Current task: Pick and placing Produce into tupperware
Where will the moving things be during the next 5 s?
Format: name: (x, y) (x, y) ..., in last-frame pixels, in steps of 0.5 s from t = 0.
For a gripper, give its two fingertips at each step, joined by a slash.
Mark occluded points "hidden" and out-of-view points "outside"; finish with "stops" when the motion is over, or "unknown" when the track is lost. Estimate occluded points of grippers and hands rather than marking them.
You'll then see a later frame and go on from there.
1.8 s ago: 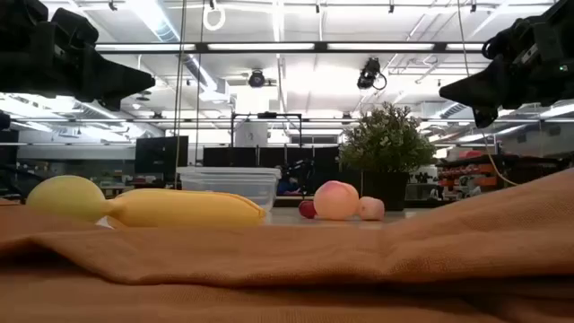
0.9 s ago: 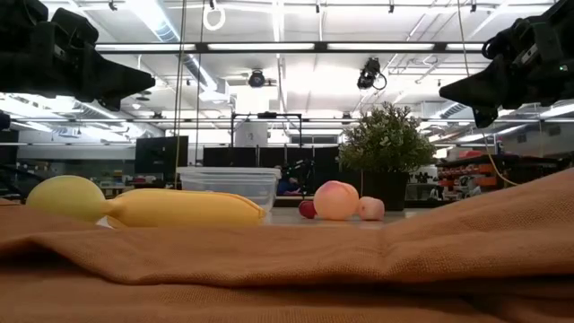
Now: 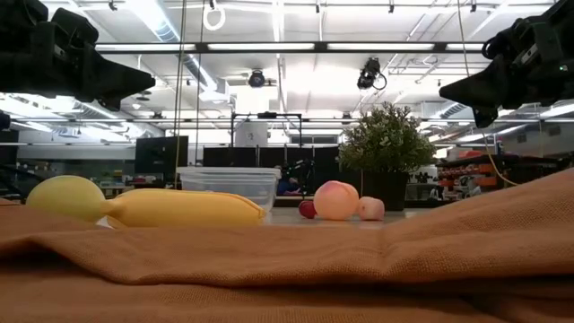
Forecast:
robot's left gripper: (154, 84)/(151, 80) (154, 84)/(151, 80) (154, 84)/(151, 80) (154, 84)/(151, 80) (154, 84)/(151, 80) (154, 84)/(151, 80) (154, 84)/(151, 80) (154, 77)/(151, 74) (157, 79)/(155, 72) (158, 84)/(157, 76) (158, 52)/(157, 44)

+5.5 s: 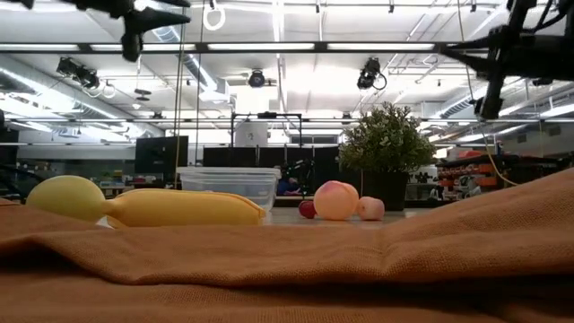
robot's left gripper: (194, 20)/(194, 7) (225, 8)/outside outside (147, 32)/(143, 15) (130, 50)/(125, 35) stops
robot's right gripper: (439, 47)/(438, 50) outside outside (344, 1)/(339, 22) (351, 57)/(338, 78) (358, 101)/(341, 109) (364, 148)/(356, 151) (378, 174)/(370, 176) (387, 196)/(371, 192) (376, 198)/(361, 194) (378, 213)/(364, 207)

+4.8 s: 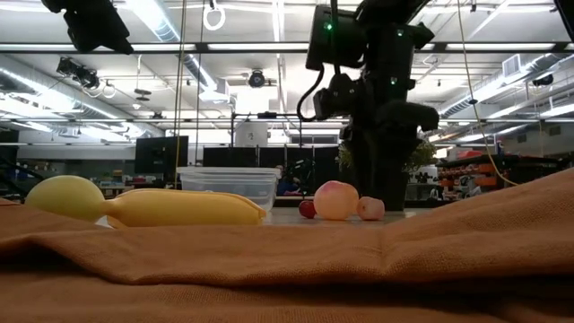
small pink apple: (370, 208) (370, 208) (370, 208) (370, 208) (375, 208) (391, 175) (408, 142) (377, 124) (315, 116) (278, 125) (262, 136)
robot's right gripper: (374, 201)/(359, 196) (378, 219)/(364, 212) (376, 218)/(365, 212) (373, 217)/(365, 212) (378, 217)/(371, 213) (380, 190)/(374, 187) (406, 139)/(400, 140) (370, 119)/(366, 123) (294, 102)/(296, 107) (275, 122)/(276, 125) (259, 134)/(262, 136)

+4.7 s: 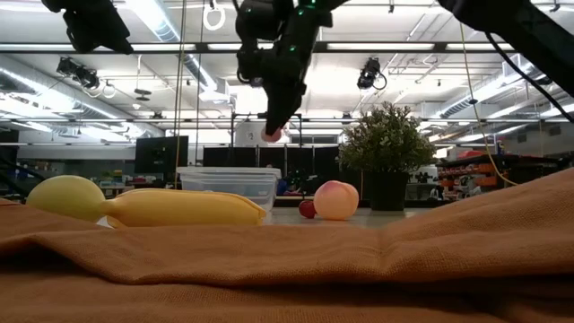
small pink apple: (271, 134) (257, 138) (247, 146) (251, 170) (255, 178) (258, 186) (257, 186) (256, 189) (254, 200) stops
robot's right gripper: (268, 133)/(270, 135) (245, 123)/(249, 126) (241, 142)/(245, 143) (244, 165)/(248, 165) (253, 182)/(256, 182) (253, 184)/(256, 184) (252, 184)/(255, 184) (253, 184)/(256, 184) (255, 171)/(258, 170) (275, 123)/(279, 127) (287, 97)/(289, 106)

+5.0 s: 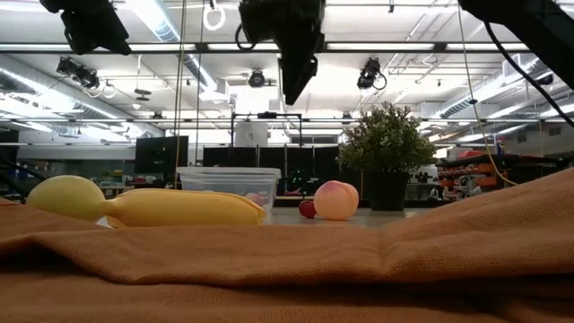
robot's right gripper: (287, 97)/(289, 106) (309, 122)/(311, 130) (369, 138)/(368, 145) (353, 152)/(349, 161) (336, 157)/(330, 164) (344, 175)/(324, 177) (350, 185)/(330, 186) (347, 200)/(328, 193) (349, 220)/(331, 212) (346, 215)/(330, 208) (347, 214)/(329, 208)

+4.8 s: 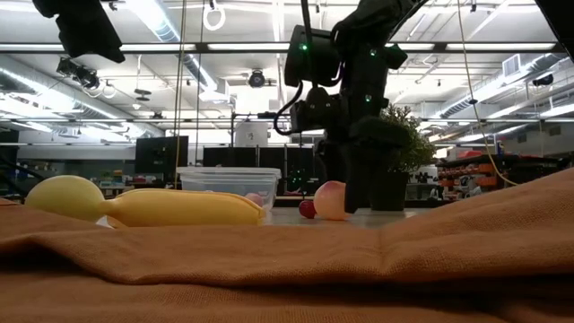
large peach: (336, 200) (339, 200) (341, 200) (341, 193) (331, 156) (320, 119) (301, 121) (277, 142) (259, 140) (250, 144) (255, 157)
robot's right gripper: (347, 214)/(329, 208) (346, 213)/(330, 208) (345, 213)/(331, 209) (344, 202)/(332, 200) (321, 125)/(312, 132) (329, 107)/(322, 118) (297, 116)/(296, 128) (269, 144)/(277, 152) (230, 130)/(251, 143) (238, 141)/(260, 151) (245, 161)/(266, 168)

